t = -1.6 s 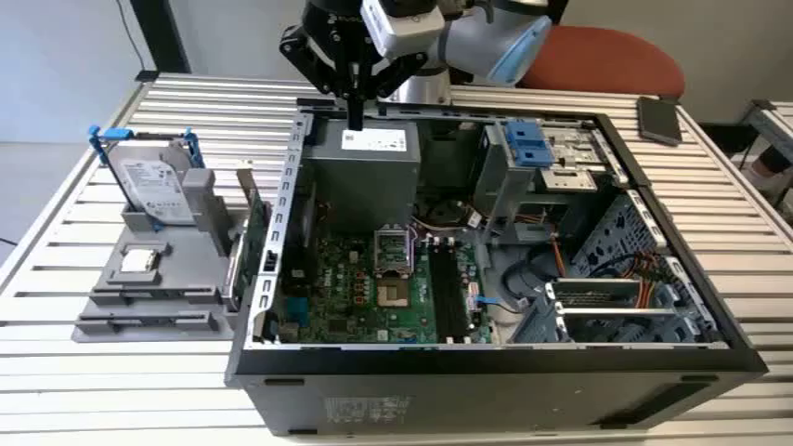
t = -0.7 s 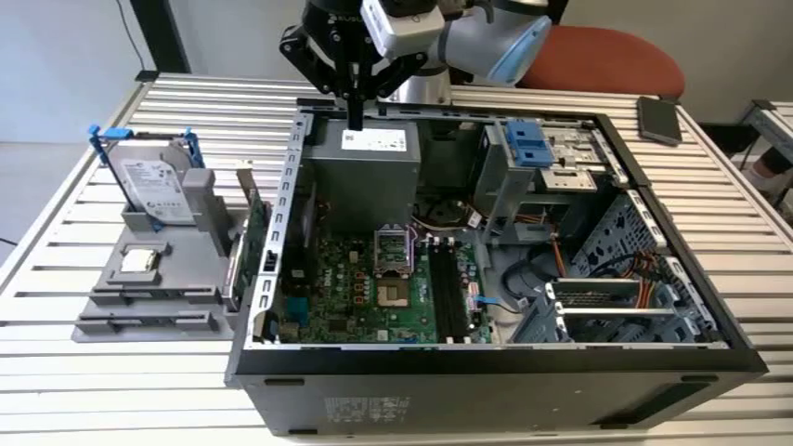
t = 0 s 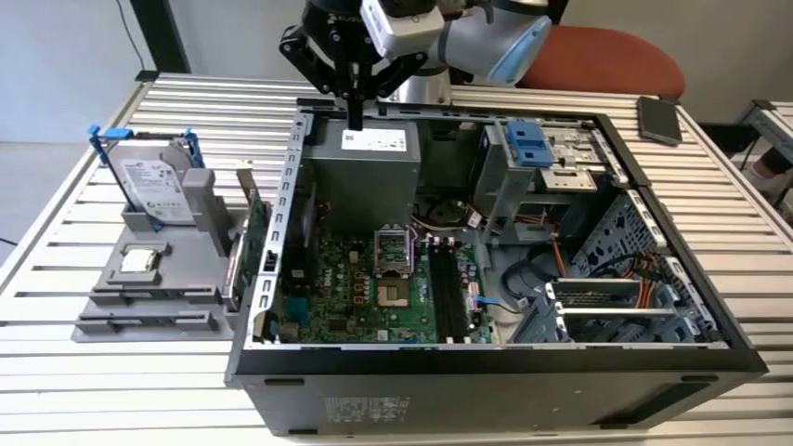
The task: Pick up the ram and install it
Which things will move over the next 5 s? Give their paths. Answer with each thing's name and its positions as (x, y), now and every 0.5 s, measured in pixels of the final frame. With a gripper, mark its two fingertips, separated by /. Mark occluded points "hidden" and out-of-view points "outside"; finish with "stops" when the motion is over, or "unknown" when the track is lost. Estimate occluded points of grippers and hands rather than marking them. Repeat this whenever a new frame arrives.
gripper: (356, 125)/(356, 125) (353, 124)/(353, 124) (346, 124)/(346, 124) (335, 124)/(335, 124) (320, 124)/(320, 124) (307, 123)/(307, 123) (293, 123)/(293, 123) (279, 122)/(279, 122) (266, 122)/(266, 122) (252, 121)/(252, 121) (238, 121)/(238, 121)

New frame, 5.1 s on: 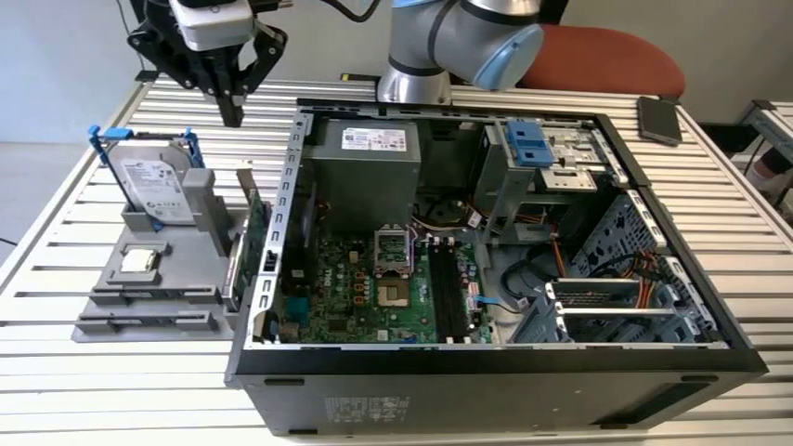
gripper: (235, 121)/(235, 121) (221, 120)/(221, 120) (206, 120)/(206, 120) (191, 119)/(191, 119) (177, 119)/(177, 119) (164, 118)/(164, 118) (150, 118)/(150, 118) (136, 117)/(136, 117) (122, 117)/(122, 117) (108, 117)/(108, 117) (102, 116)/(102, 116)

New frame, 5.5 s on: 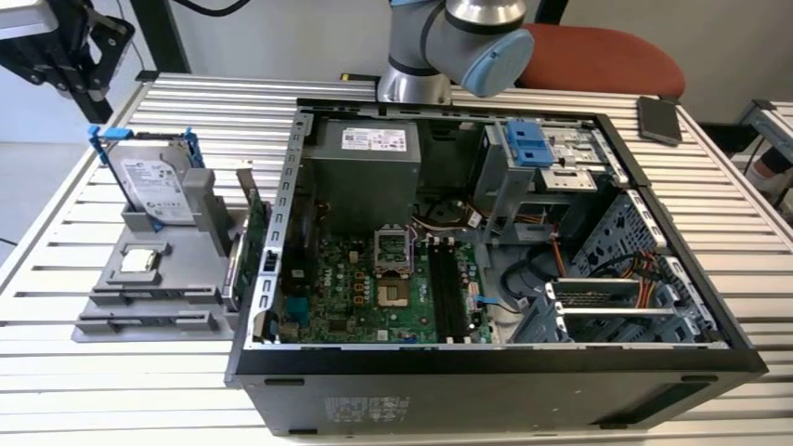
gripper: (101, 116)/(101, 116) (101, 116)/(101, 116) (100, 118)/(100, 118) (93, 130)/(93, 130) (88, 140)/(88, 140) (84, 149)/(84, 149) (79, 159)/(79, 159) (72, 170)/(72, 170) (64, 183)/(64, 183) (57, 196)/(57, 196) (50, 207)/(50, 207)

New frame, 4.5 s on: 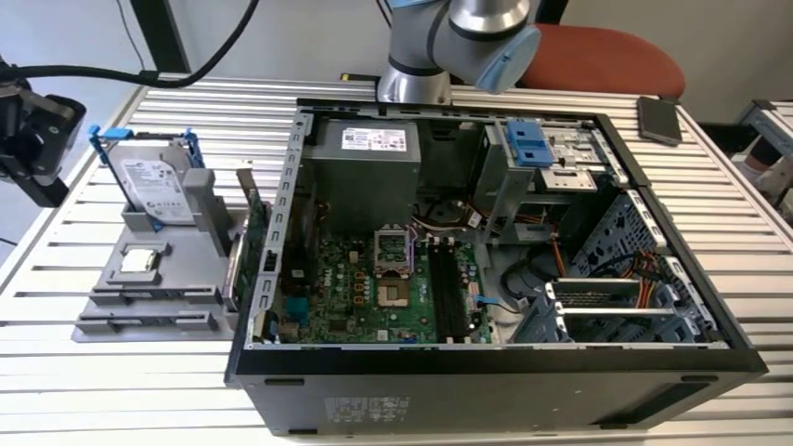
gripper: (57, 196)/(57, 196) (50, 207)/(50, 207) stops

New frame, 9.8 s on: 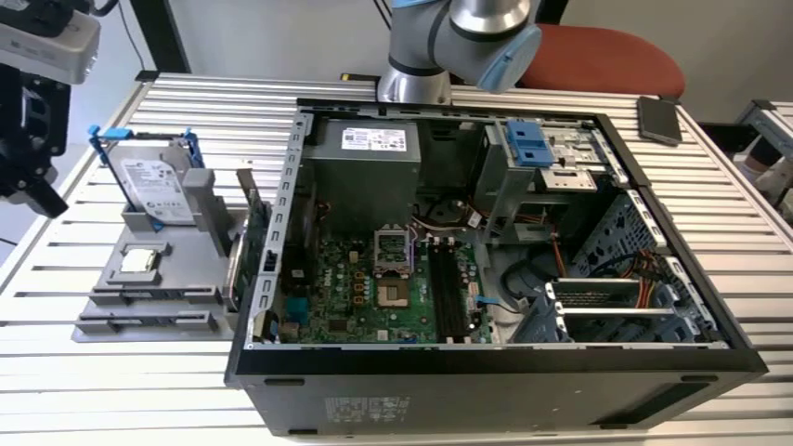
gripper: (52, 209)/(52, 209) (54, 209)/(54, 209) (56, 209)/(56, 209) (57, 209)/(57, 209) (59, 209)/(59, 209) (60, 209)/(60, 209) (63, 209)/(63, 209) (64, 209)/(64, 209) (66, 208)/(66, 208) (70, 203)/(70, 203) (75, 197)/(75, 197)

